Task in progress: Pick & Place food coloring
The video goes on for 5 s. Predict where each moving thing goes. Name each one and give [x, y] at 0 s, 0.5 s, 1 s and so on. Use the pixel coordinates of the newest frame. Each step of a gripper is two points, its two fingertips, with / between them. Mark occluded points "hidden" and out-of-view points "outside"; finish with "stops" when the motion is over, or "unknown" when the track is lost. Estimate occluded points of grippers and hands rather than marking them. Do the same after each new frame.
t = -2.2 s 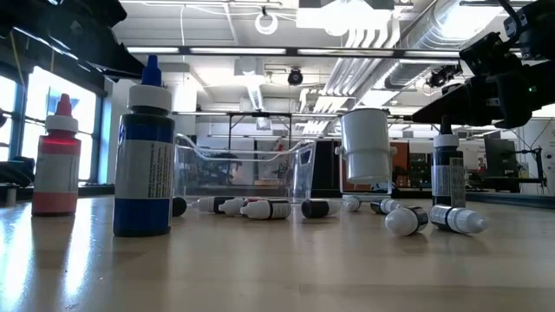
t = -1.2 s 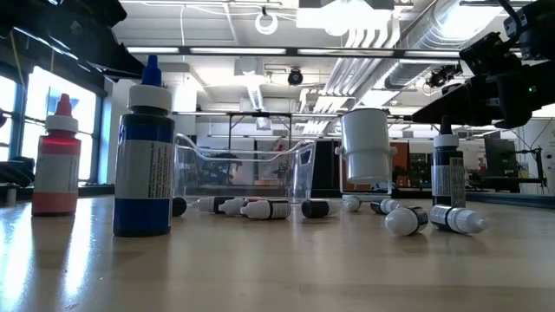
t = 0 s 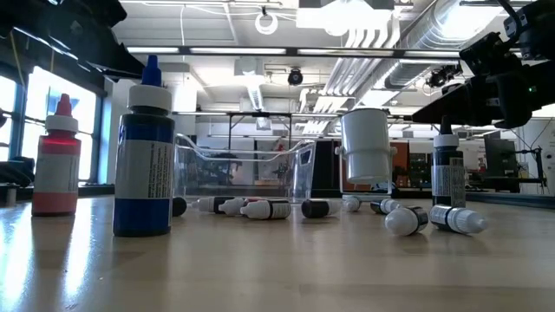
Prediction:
robot's left gripper: [154, 78]/[150, 73] [154, 77]/[150, 73] [154, 77]/[150, 73] [154, 77]/[150, 73] [157, 72]/[153, 67] [175, 18]/[173, 9] [204, 57]/[204, 50] [211, 55]/[211, 49] [211, 54]/[212, 48] [211, 53]/[212, 47] [211, 46]/[209, 40]

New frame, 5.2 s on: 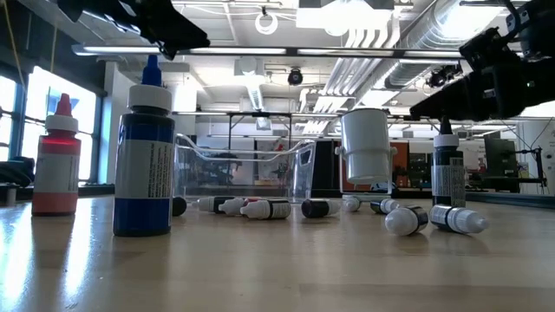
black food coloring bottle: [448, 175] [448, 175] [448, 175] [448, 175] [448, 175] [448, 175] [447, 175] [438, 170] [414, 147] [349, 99] [275, 102]
robot's left gripper: [210, 43]/[208, 36] [207, 50]/[204, 43] [203, 56]/[201, 49] [204, 56]/[201, 49] [203, 56]/[201, 48] [204, 56]/[201, 48] [207, 49]/[205, 41] stops
robot's right gripper: [410, 109]/[410, 109] [408, 50]/[408, 50] [413, 35]/[410, 40] [427, 80]/[417, 88] [440, 101]/[429, 108] [444, 125]/[434, 131] [440, 137]/[433, 141] [431, 126]/[429, 128] [413, 102]/[411, 104] [346, 45]/[346, 46] [271, 82]/[273, 83]

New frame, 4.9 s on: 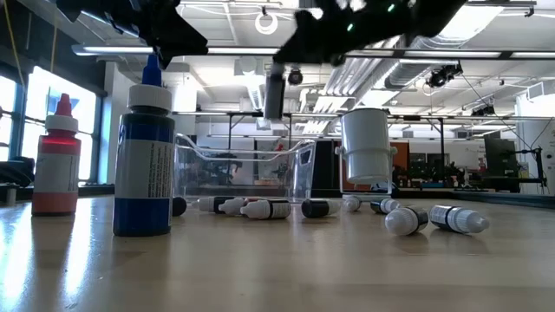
black food coloring bottle: [275, 89] [278, 154] [285, 170] stops
robot's left gripper: [209, 51]/[208, 42] [208, 51]/[208, 42] [208, 51]/[208, 42] [208, 51]/[208, 42] [208, 51]/[208, 42] [207, 25]/[204, 15] [132, 5]/outside [100, 74]/[82, 65] [93, 101]/[76, 92] [84, 115]/[66, 108] [75, 121]/[69, 119]
robot's right gripper: [275, 61]/[276, 61] [272, 133]/[274, 133] [281, 144]/[284, 145] [282, 147]/[286, 148] [279, 135]/[285, 135] [262, 38]/[264, 42] outside outside stops

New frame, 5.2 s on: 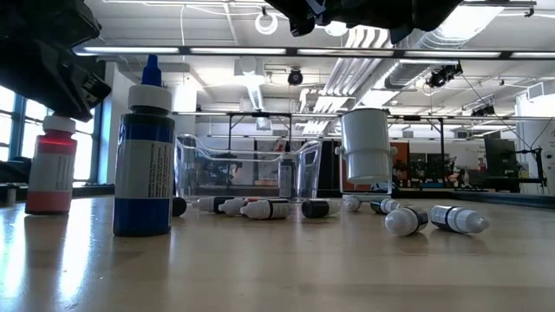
red food coloring bottle: [53, 160] [53, 161] [49, 161] [52, 161] [57, 159] [59, 159] [99, 127] [163, 64] [215, 93] [263, 147] [282, 169]
robot's left gripper: [79, 120]/[74, 118] [97, 113]/[86, 105] [80, 78]/[67, 68] [75, 116]/[61, 108] [77, 120]/[64, 113] [73, 118]/[71, 117] [99, 90]/[97, 88] [156, 17]/[155, 15] [232, 63]/[233, 62] [280, 129]/[281, 128] [283, 142]/[284, 142]
robot's right gripper: outside outside outside outside outside outside outside [284, 19]/[285, 21] [322, 55]/[324, 57] [328, 58]/[332, 58] [327, 57]/[331, 58]

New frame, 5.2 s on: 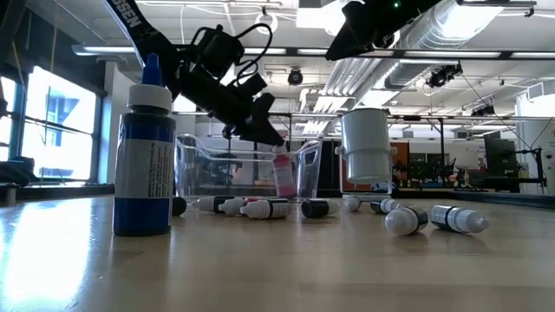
robot's left gripper: [282, 143]/[283, 143] [282, 143]/[285, 142] [280, 138]/[284, 137] [273, 169]/[274, 169] [284, 160]/[284, 160] [248, 95]/[248, 94] [156, 37]/[156, 37] [131, 67]/[131, 67] stops
robot's right gripper: [327, 57]/[331, 58] [327, 58]/[331, 58] [327, 58]/[331, 58] [324, 57]/[328, 58] [324, 56]/[327, 58] [322, 55]/[325, 57] [278, 11]/[272, 17] outside [155, 2]/[137, 26] [142, 29]/[123, 55] [142, 53]/[128, 76]

